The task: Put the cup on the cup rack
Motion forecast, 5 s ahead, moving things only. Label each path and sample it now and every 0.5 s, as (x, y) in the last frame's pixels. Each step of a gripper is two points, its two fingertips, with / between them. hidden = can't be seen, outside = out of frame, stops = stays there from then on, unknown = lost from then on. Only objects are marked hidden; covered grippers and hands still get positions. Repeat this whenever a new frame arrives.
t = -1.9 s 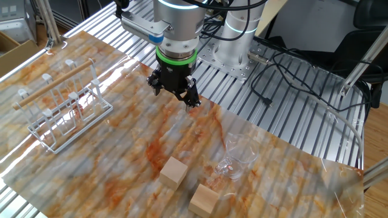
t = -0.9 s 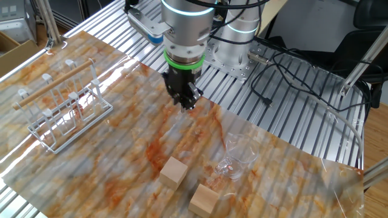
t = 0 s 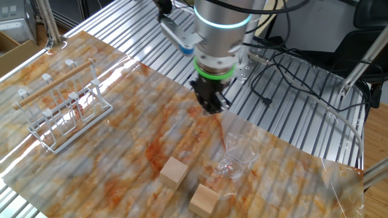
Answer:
gripper: (208, 114)/(208, 114) (223, 120)/(223, 120) (230, 126)/(222, 117) (230, 127)/(221, 118) (228, 125)/(222, 119) (225, 123)/(225, 123) (225, 122)/(225, 122) (229, 124)/(229, 124) (245, 134)/(245, 134) (259, 146)/(254, 141) (266, 156)/(258, 147)

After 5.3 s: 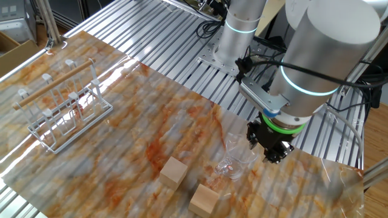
clear plastic cup: (238, 156) (238, 156) (238, 156) (237, 155) (237, 155) (237, 155) (236, 155) (232, 152) (225, 151) (216, 150) (206, 147)
gripper: (267, 159)/(257, 149) (267, 162)/(256, 152) (266, 164)/(256, 154) (264, 164)/(255, 155) (260, 161)/(258, 159) (259, 160)/(258, 158) (252, 154)/(251, 153) (243, 149)/(243, 148) (235, 148)/(234, 147) (225, 146)/(224, 146) (214, 143)/(213, 143)

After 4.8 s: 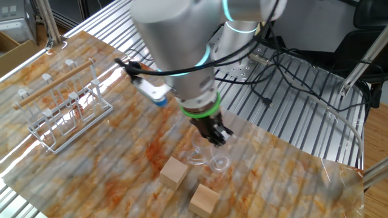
clear plastic cup: (210, 149) (200, 144) (195, 142) (191, 140) (186, 138) (182, 138) (181, 139) (180, 138) (178, 140) stops
gripper: (218, 145)/(217, 144) (207, 137)/(206, 137) (199, 132)/(198, 132) (193, 129)/(192, 128) (189, 129)/(189, 129) (187, 129)/(186, 129) (184, 129)/(183, 129) (181, 129)/(181, 128) (184, 130)/(178, 127) (185, 130)/(171, 124) (182, 128)/(167, 123)

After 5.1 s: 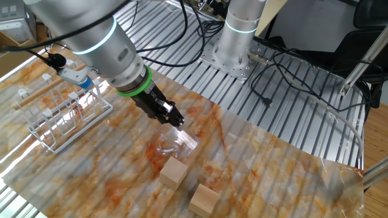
clear plastic cup: (177, 140) (176, 132) stops
gripper: (182, 128)/(167, 123) (181, 127)/(165, 121) (186, 130)/(171, 120) (189, 134)/(176, 120) (186, 136)/(179, 119) (184, 138)/(183, 120) (183, 139)/(187, 122) (180, 143)/(190, 121) (176, 145)/(192, 123) (175, 147)/(192, 127) (176, 148)/(192, 128)

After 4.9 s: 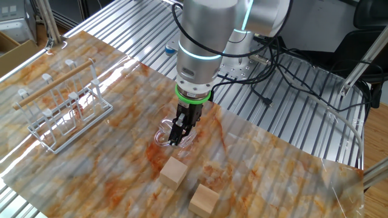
gripper: (176, 147)/(193, 126) (176, 148)/(192, 126) (177, 150)/(192, 127) (177, 151)/(192, 127) (180, 149)/(193, 124) (183, 149)/(193, 125) (185, 147)/(193, 127) stops

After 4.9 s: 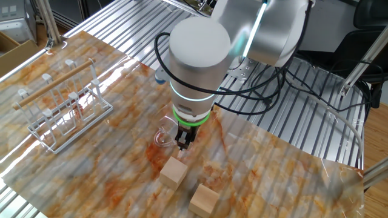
gripper: (185, 145)/(192, 130) (185, 144)/(192, 128) (185, 144)/(192, 128) (186, 143)/(191, 131) (183, 147)/(192, 123) (182, 149)/(192, 122) (181, 149)/(193, 123) (181, 149)/(194, 123) (181, 148)/(194, 122) (178, 145)/(191, 120) (176, 142)/(189, 118)

